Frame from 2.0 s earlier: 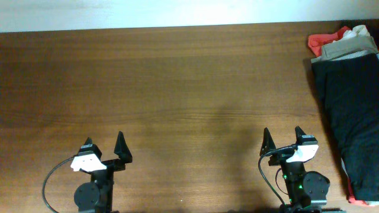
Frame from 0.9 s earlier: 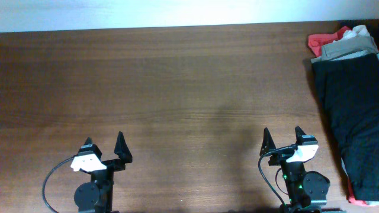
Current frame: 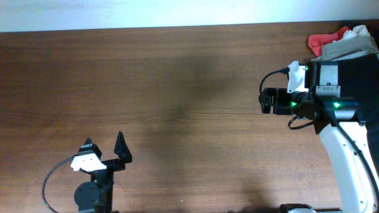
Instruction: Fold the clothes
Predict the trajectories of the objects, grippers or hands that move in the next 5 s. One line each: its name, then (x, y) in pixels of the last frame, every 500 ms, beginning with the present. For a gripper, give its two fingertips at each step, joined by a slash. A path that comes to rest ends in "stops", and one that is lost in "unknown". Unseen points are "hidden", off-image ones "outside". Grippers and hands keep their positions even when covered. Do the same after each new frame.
black shorts: (355, 121) (355, 121) (355, 121) (355, 122) (355, 123) (346, 124) (302, 127) (269, 130) (256, 132) (256, 132) (222, 122)
robot's left gripper: (91, 139)/(120, 133) (92, 138)/(121, 133) (114, 90)/(141, 88) (115, 92)/(142, 90) (119, 92)/(145, 90) (119, 89)/(145, 87) (119, 89)/(145, 87) (119, 88)/(145, 86) (142, 84)/(165, 84) (154, 98)/(172, 94) (138, 76)/(138, 76)
robot's right gripper: (260, 98)/(289, 99) (265, 100)/(295, 100) (308, 89)/(340, 99) (329, 101)/(351, 116) (321, 100)/(341, 112) (330, 108)/(330, 108) (301, 73)/(301, 73) (191, 91)/(191, 91) (217, 64)/(244, 68) (220, 75)/(247, 76) (221, 80)/(248, 81)

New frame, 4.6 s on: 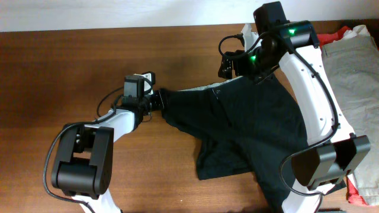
black shorts: (256, 132) (214, 120) (172, 107) (163, 105) (163, 105) (163, 105) (163, 105) (166, 103) stops
robot's left gripper: (158, 97)/(172, 94) (102, 76)/(102, 76) (73, 88)/(73, 88) (76, 92)/(76, 92) (77, 94)/(77, 94) (78, 96)/(78, 96) stops
robot's right gripper: (220, 75)/(247, 76) (221, 80)/(248, 81) (162, 147)/(183, 137) (174, 183)/(191, 168) (171, 182)/(174, 156) (149, 171)/(164, 150) (150, 162)/(164, 148) (173, 154)/(183, 135) (171, 161)/(184, 139) (158, 173)/(168, 148) (176, 158)/(180, 147)

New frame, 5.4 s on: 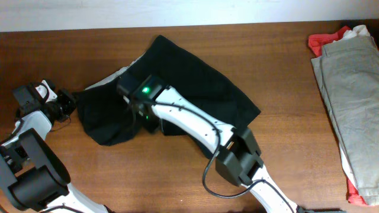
black shorts: (168, 96) (161, 64) (141, 67) (155, 67) (157, 32) (163, 67) (140, 34) (168, 70) (175, 95) (179, 120) (181, 123)
robot's left gripper: (79, 97)/(79, 97) (41, 61)/(41, 61) (12, 52)/(12, 52) (27, 40)/(27, 40) (50, 16)/(50, 16) (78, 52)/(78, 52) outside (113, 64)/(113, 64) (134, 96)/(134, 96) (142, 162)/(142, 162) (135, 127)/(151, 118)
robot's right gripper: (157, 124)/(157, 124) (219, 50)/(220, 49) (261, 28)/(262, 27) (284, 26)/(285, 26) outside (230, 33)/(230, 33) outside (228, 68)/(228, 67) (232, 88)/(232, 88) (248, 160)/(248, 160) (225, 110)/(252, 106)

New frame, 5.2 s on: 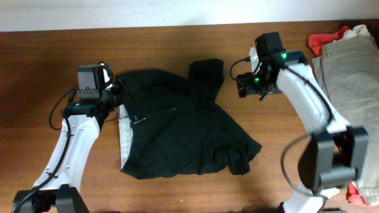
black shorts: (182, 125) (182, 125) (187, 119) (195, 110) (194, 110) (189, 109) (185, 116) (181, 123) (187, 119) (172, 133) (171, 135)
robot's left gripper: (116, 94)/(132, 85) (114, 103)/(129, 93) (118, 106)/(133, 97) (119, 106)/(134, 97) (119, 109)/(134, 99) (119, 109)/(134, 99) (115, 97)/(130, 89) (130, 89)/(130, 89) (109, 93)/(124, 84) (112, 87)/(127, 77) (126, 86)/(138, 78)
robot's right gripper: (240, 91)/(263, 88) (195, 83)/(217, 71) (195, 84)/(195, 83) (217, 63)/(227, 61) (222, 66)/(222, 66) (198, 75)/(198, 75) (180, 87)/(180, 87) (205, 76)/(205, 76) (188, 86)/(188, 86) (173, 102)/(173, 102) (173, 102)/(173, 102)

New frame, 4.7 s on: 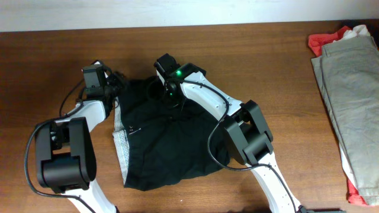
black shorts: (171, 135) (171, 135) (191, 125) (188, 124) stops
robot's left gripper: (114, 84)/(124, 77) (130, 84)/(130, 84) (130, 88)/(130, 88) (126, 89)/(126, 89) (118, 85)/(118, 85) (118, 86)/(118, 86) (119, 87)/(119, 87) stops
robot's right gripper: (173, 102)/(173, 102) (174, 101)/(175, 101) (225, 79)/(225, 79) (231, 59)/(244, 61) (235, 77)/(246, 78) (210, 46)/(223, 46) (219, 66)/(220, 66) (247, 78)/(247, 78) (251, 103)/(253, 104) (225, 54)/(244, 56) (203, 52)/(221, 51)

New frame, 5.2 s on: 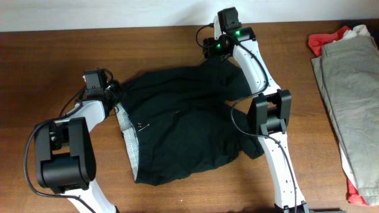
black shorts: (188, 121) (193, 122) (182, 105) (180, 89) (179, 100) (178, 117) (184, 126) (184, 130) (183, 129) (178, 125) (159, 112)
robot's left gripper: (119, 91)/(119, 91) (120, 92)/(120, 92) (116, 55)/(116, 55) (110, 34)/(110, 34) (101, 52)/(101, 52) (104, 83)/(104, 83) (127, 132)/(127, 132) (115, 129)/(116, 129) (116, 157)/(137, 141) (127, 127)/(128, 126) (100, 119)/(100, 118)
robot's right gripper: (204, 51)/(219, 50) (226, 57)/(227, 57) (240, 51)/(241, 51) (250, 15)/(250, 15) (246, 48)/(246, 48) (244, 73)/(245, 73) (250, 143)/(251, 144) (241, 159)/(258, 161) (235, 147)/(260, 150) (235, 147)/(257, 150) (203, 152)/(224, 142)

